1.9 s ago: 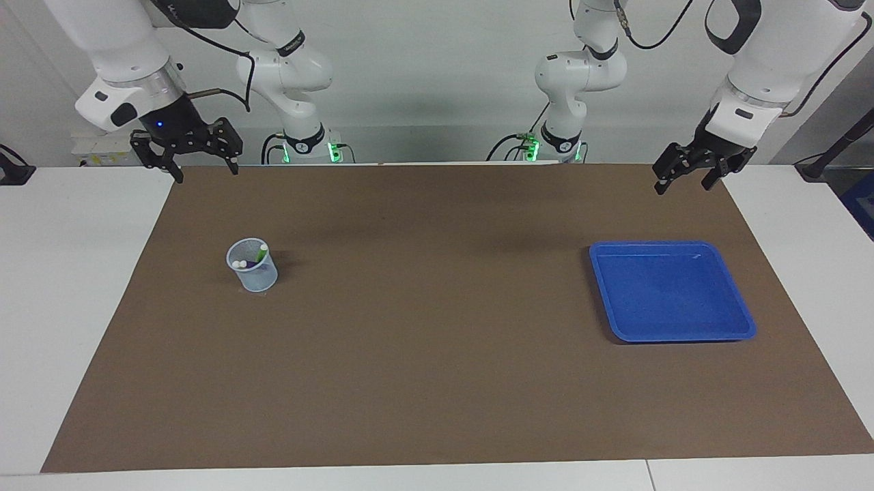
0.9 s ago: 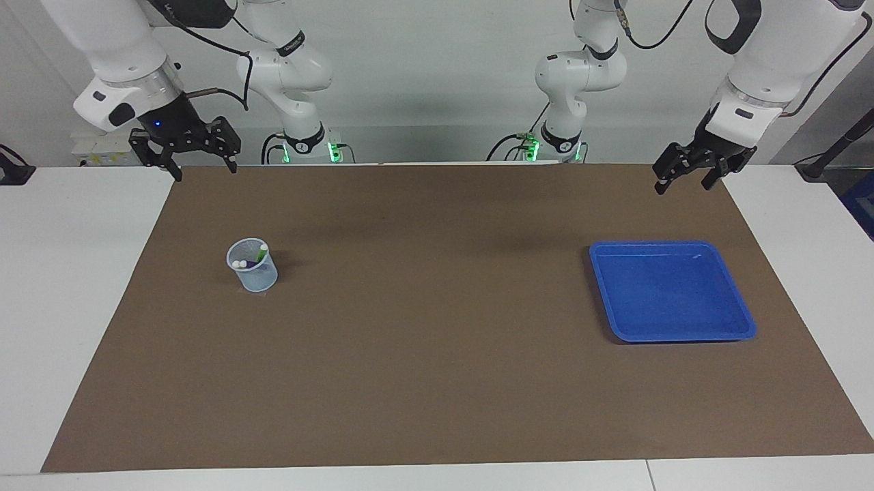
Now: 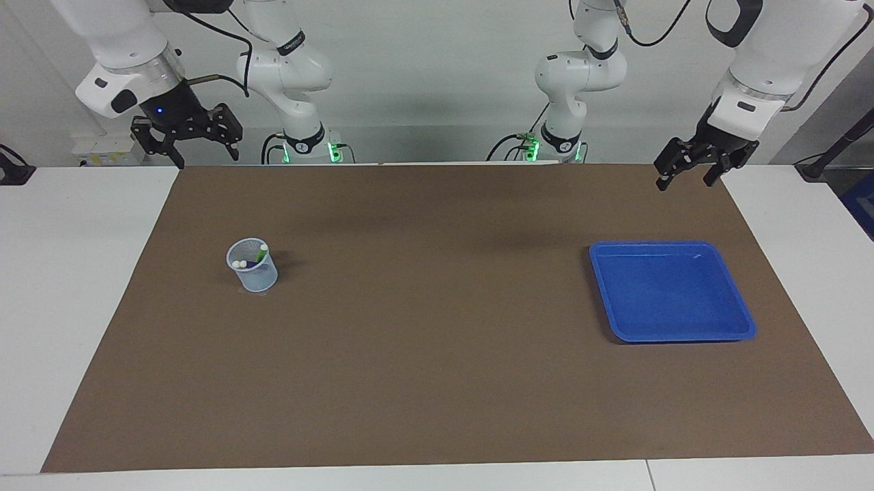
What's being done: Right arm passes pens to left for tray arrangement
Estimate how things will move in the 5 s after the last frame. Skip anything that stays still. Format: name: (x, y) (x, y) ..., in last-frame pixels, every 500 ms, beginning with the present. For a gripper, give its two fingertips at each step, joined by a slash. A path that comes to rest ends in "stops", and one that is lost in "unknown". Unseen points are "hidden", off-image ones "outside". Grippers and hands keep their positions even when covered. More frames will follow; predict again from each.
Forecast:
green pen: (257, 265) (257, 265) (257, 265) (257, 265) (257, 265) (257, 265) (257, 265) (257, 265) (256, 264) (246, 257) (253, 232)
robot's left gripper: (663, 187)/(707, 183) (663, 188)/(706, 182) (650, 189)/(690, 182) (609, 192)/(641, 186) (577, 190)/(593, 179) (548, 205)/(545, 185) (526, 199)/(520, 178) (505, 201)/(500, 181) (524, 206)/(507, 185) (510, 206)/(502, 189) (507, 206)/(497, 188)
robot's right gripper: (183, 165)/(234, 157) (210, 185)/(257, 170) (240, 236)/(278, 213) (257, 254)/(280, 231) (259, 254)/(274, 239) (262, 255)/(274, 243) (253, 256)/(265, 244) (255, 256)/(268, 244) (258, 253)/(265, 248) (243, 250)/(249, 244) (226, 228)/(234, 223)

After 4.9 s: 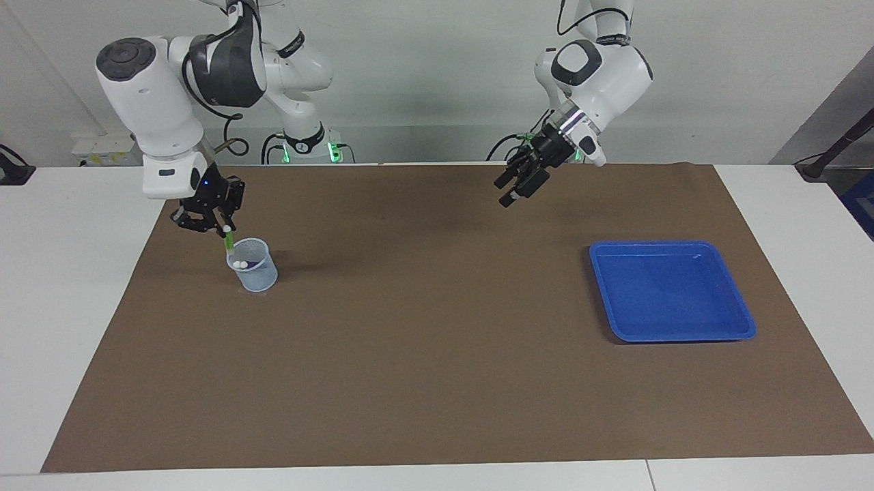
green pen: (229, 240) (310, 211) (386, 202) (459, 195) stops
robot's left gripper: (503, 204)/(496, 188) (509, 209)/(490, 189) (496, 204)/(480, 181) (480, 198)/(463, 173) (469, 197)/(453, 173) (462, 208)/(445, 185) (457, 211)/(441, 190) (458, 208)/(442, 188) (460, 205)/(448, 190) (458, 201)/(454, 196) (458, 200)/(454, 196)
robot's right gripper: (223, 234)/(231, 229) (301, 209)/(310, 205) (386, 195)/(394, 192) (446, 186)/(453, 184) stops

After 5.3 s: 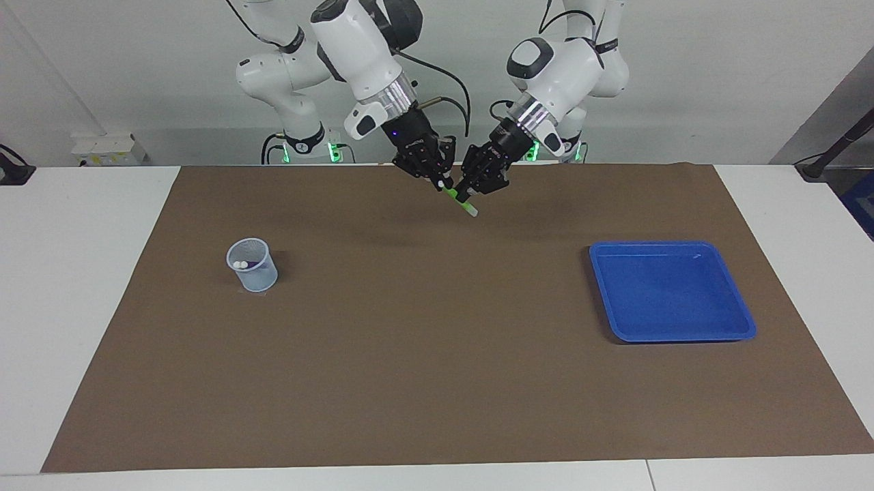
green pen: (460, 200) (461, 202) (466, 198) (476, 191) (509, 189) (570, 193) (620, 207) (634, 235) (635, 264) (632, 282) (631, 289)
robot's left gripper: (458, 201)/(454, 196) (458, 201)/(455, 196) (462, 197)/(460, 193) (462, 193)/(461, 189) (494, 187)/(496, 184) (566, 193)/(572, 191) (622, 199)/(629, 198) (631, 231)/(638, 231) (628, 259)/(634, 258) (626, 281)/(633, 281) (626, 287)/(633, 287)
robot's right gripper: (443, 188)/(451, 186) (443, 187)/(451, 186) (439, 188)/(453, 185) (418, 189)/(456, 181) (334, 210)/(375, 203) (250, 235)/(289, 212) (248, 260)/(264, 227) (254, 282)/(257, 252) stops

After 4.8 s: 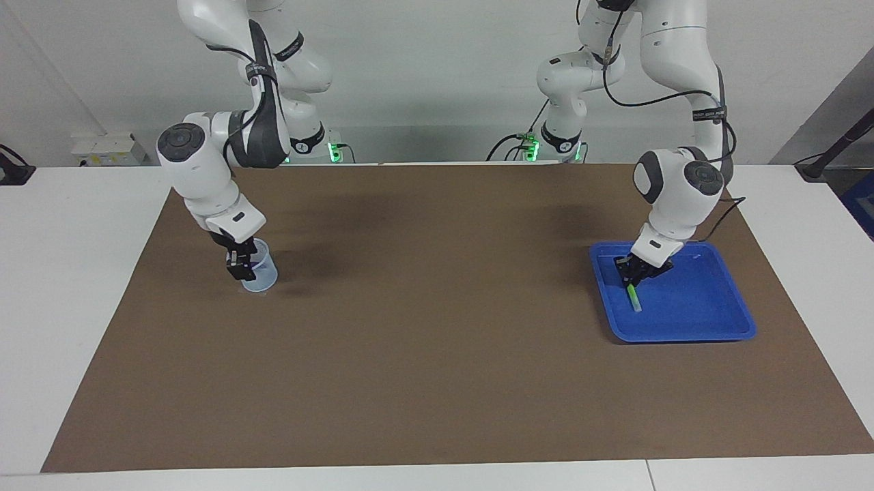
purple pen: (251, 269) (251, 269) (251, 269) (251, 268) (250, 264) (251, 230) (272, 202) (341, 200) (428, 193) (470, 190) (474, 191)
robot's left gripper: (626, 286)/(632, 286) (621, 287)/(639, 286) (622, 283)/(643, 282) (620, 275)/(653, 270) (608, 263)/(640, 254) (607, 246)/(634, 235) (589, 228)/(598, 209) (558, 218)/(556, 191) (539, 212)/(526, 179) (508, 200)/(501, 168) (491, 197)/(486, 168)
robot's right gripper: (251, 278)/(252, 253) (248, 278)/(249, 251) (246, 277)/(248, 253) (247, 272)/(248, 261) (242, 262)/(243, 255) (228, 222)/(230, 215) (249, 189)/(255, 182) (324, 189)/(331, 184) (409, 176)/(416, 172) (452, 168)/(458, 166) (455, 170)/(462, 167)

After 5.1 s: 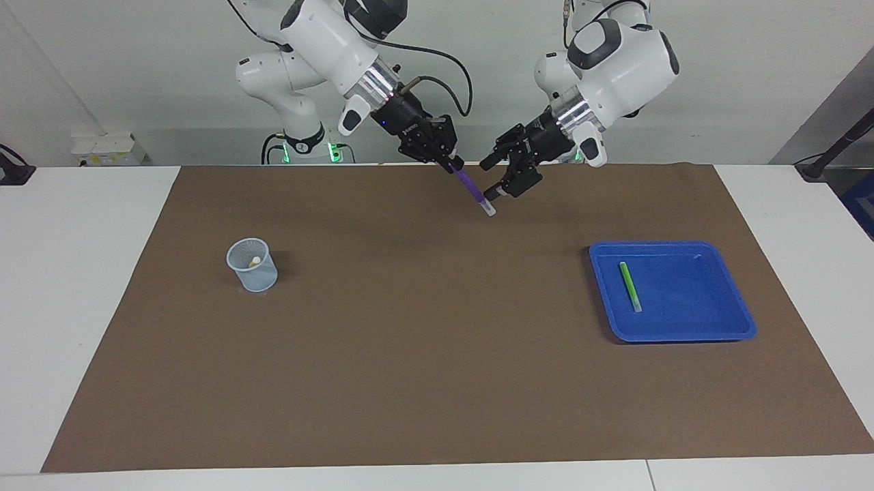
purple pen: (474, 191) (478, 184) (480, 181) (482, 178) (481, 178) (481, 177) (484, 175) (486, 174) (496, 173) (538, 182) (604, 197)
robot's left gripper: (487, 196)/(482, 169) (468, 195)/(465, 171) (465, 191)/(464, 171) (463, 182)/(463, 179) (463, 182)/(463, 179) (464, 179)/(465, 162) (466, 175)/(466, 169) (467, 173)/(468, 168) (476, 172)/(477, 167) (519, 178)/(523, 175) (599, 189)/(606, 189)
robot's right gripper: (456, 169)/(462, 167) (462, 165)/(468, 162) (462, 165)/(468, 162) (463, 163)/(469, 160) (463, 163)/(469, 160) (461, 164)/(467, 161) (463, 162)/(469, 159) (464, 160)/(471, 157) (443, 168)/(468, 158) (355, 201)/(392, 191) (275, 233)/(315, 217)

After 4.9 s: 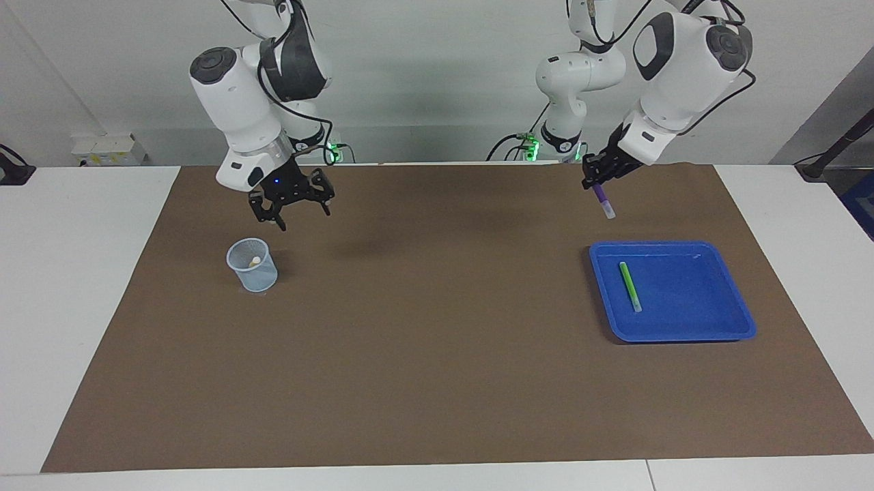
purple pen: (598, 192) (637, 222) (672, 251) (671, 279) (671, 291) stops
yellow pen: (254, 269) (254, 269) (254, 269) (254, 269) (254, 269) (254, 269) (254, 269) (254, 269) (254, 269) (254, 263) (258, 232)
robot's left gripper: (586, 187)/(593, 187) (641, 207)/(648, 207) (661, 247)/(668, 246) (658, 272)/(665, 271) (658, 285)/(664, 285) (656, 286)/(673, 286) (655, 287)/(677, 286) (668, 278)/(694, 277) (659, 267)/(683, 261) (631, 227)/(652, 215) (605, 197)/(611, 178)
robot's right gripper: (285, 227)/(326, 213) (245, 260)/(269, 247) (248, 263)/(268, 253) (245, 263)/(262, 255) (248, 261)/(257, 257) (245, 262)/(260, 255) (251, 267)/(267, 260) (253, 268)/(269, 260) (253, 267)/(265, 261) (253, 264)/(260, 261) (241, 232)/(249, 228)

